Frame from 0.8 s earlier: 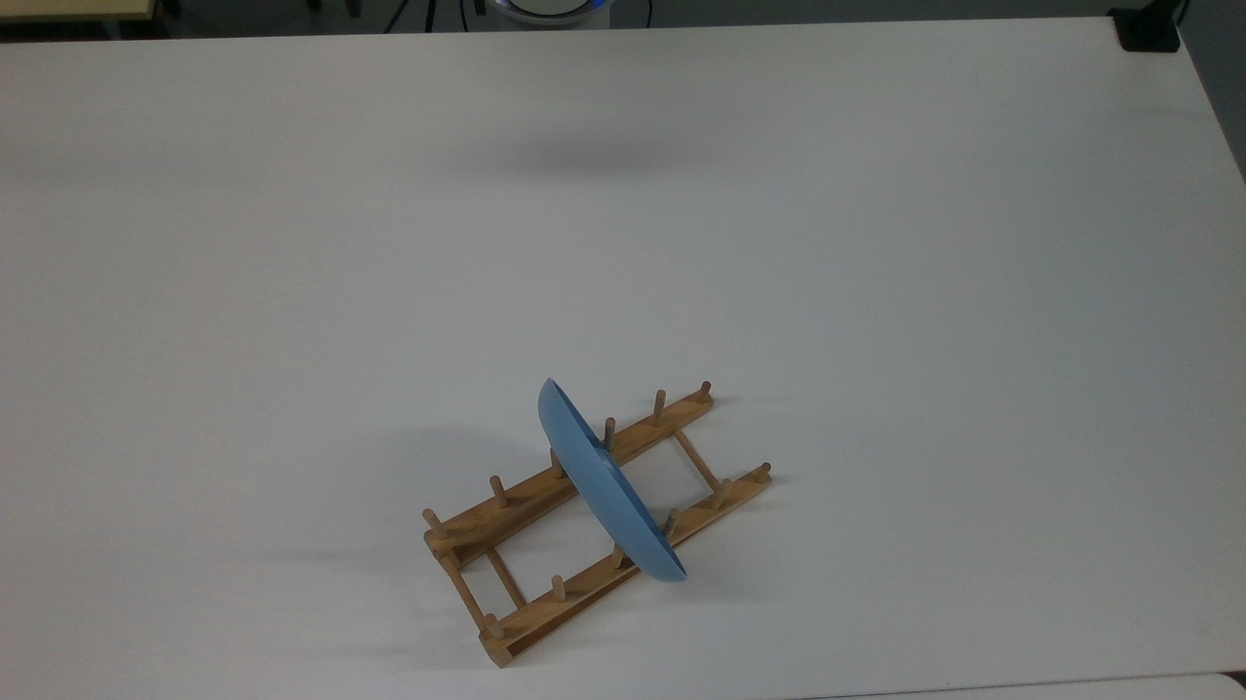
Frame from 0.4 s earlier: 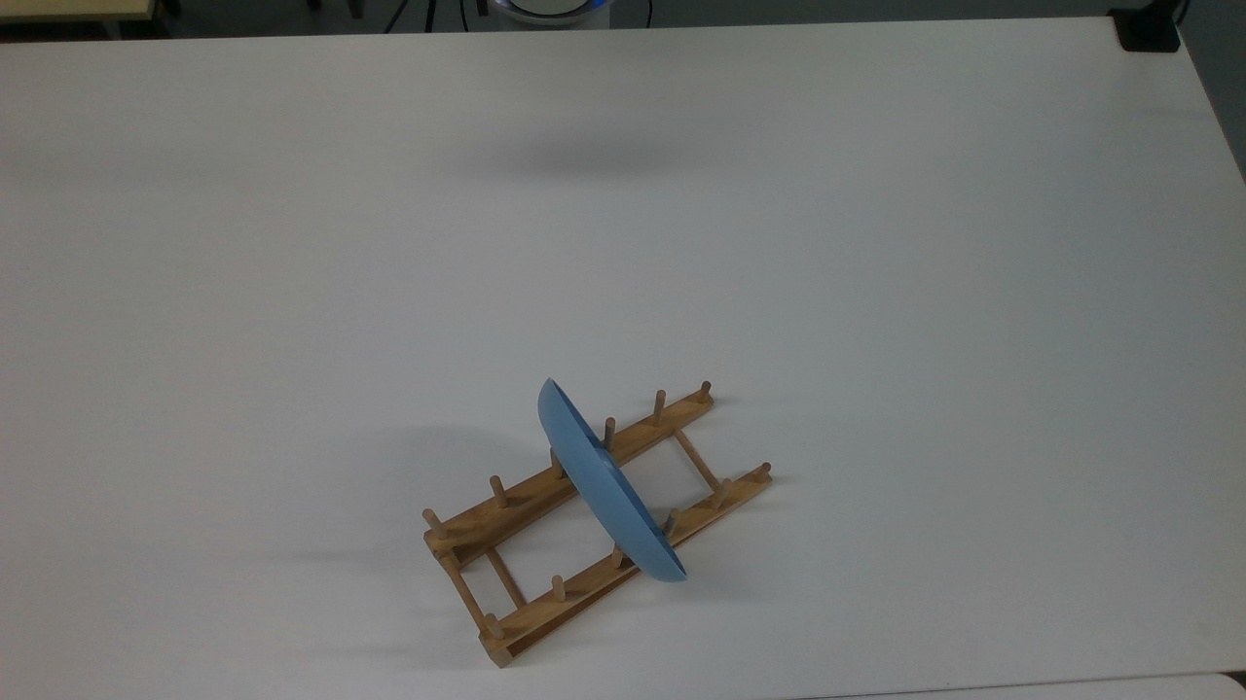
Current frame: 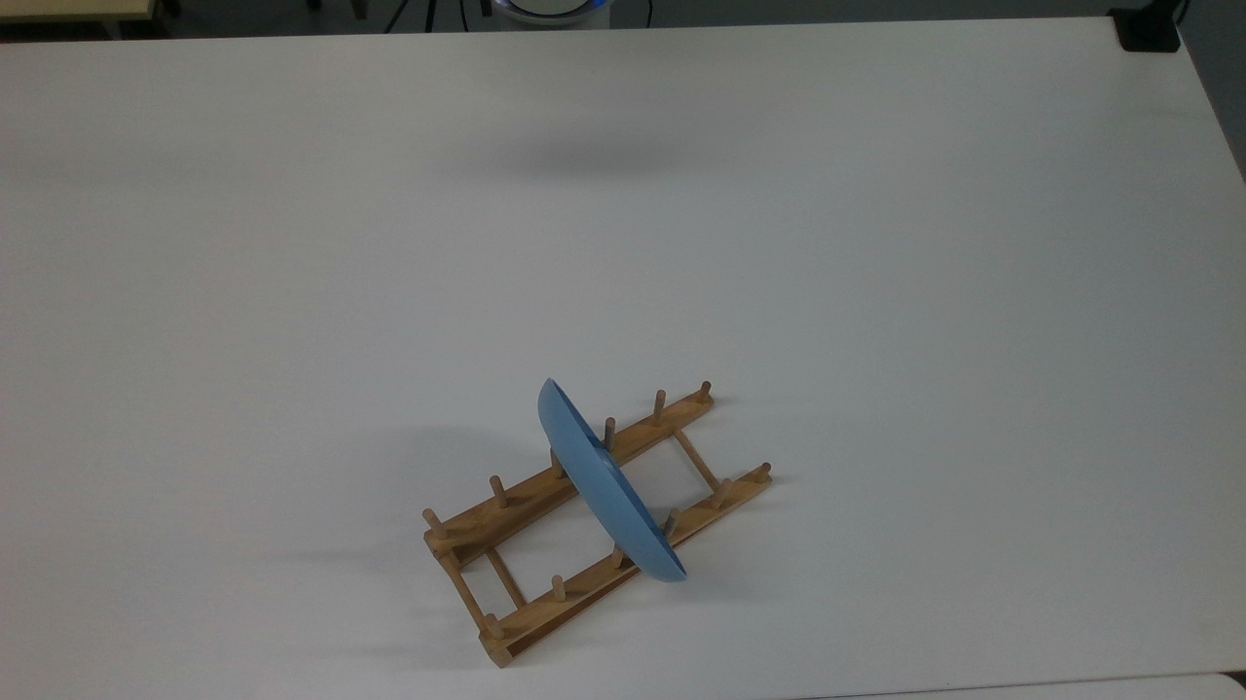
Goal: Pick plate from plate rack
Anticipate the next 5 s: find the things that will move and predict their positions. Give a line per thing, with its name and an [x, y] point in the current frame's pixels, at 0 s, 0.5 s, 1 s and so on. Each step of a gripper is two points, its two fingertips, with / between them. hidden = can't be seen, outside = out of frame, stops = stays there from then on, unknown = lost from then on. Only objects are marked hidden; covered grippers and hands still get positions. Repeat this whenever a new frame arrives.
blue plate: [611, 482] [611, 482] [611, 482] [611, 482] [611, 482] [611, 482] [611, 482] [611, 482] [611, 482] [621, 494] [636, 502]
gripper: [368, 16]/[482, 13] [369, 17]/[483, 14] [369, 17]/[483, 15] [369, 18]/[483, 15] [371, 21]/[485, 18] [361, 75]/[475, 68] [377, 212]/[496, 205] [471, 323]/[588, 329] [500, 401]/[595, 414] [536, 424]/[580, 431] [558, 428]/[568, 430]

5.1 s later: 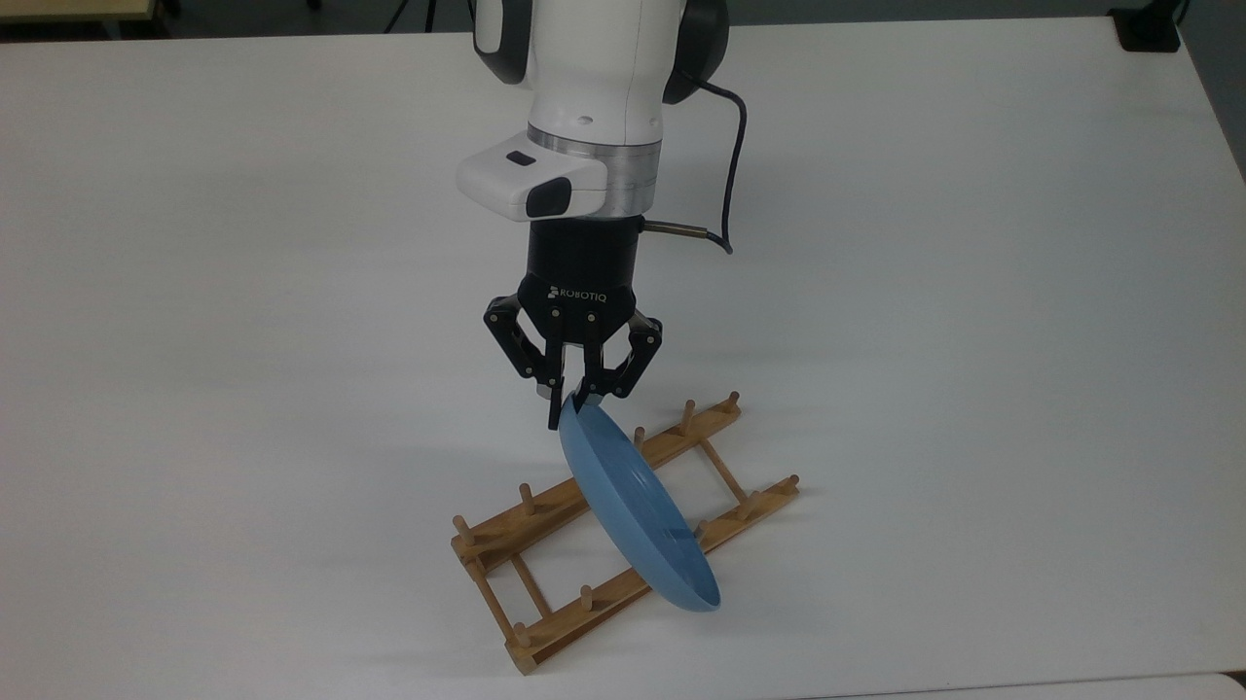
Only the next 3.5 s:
blue plate: [639, 502] [609, 466] [546, 351] [502, 161] [464, 123] [466, 177] [467, 194] [464, 204]
gripper: [559, 428]/[569, 430] [526, 387]/[537, 389] [463, 274]/[472, 275] [403, 96]/[412, 95] [373, 118]/[381, 115] [387, 176]/[393, 174] [384, 189]/[396, 186] [336, 193]/[408, 173]

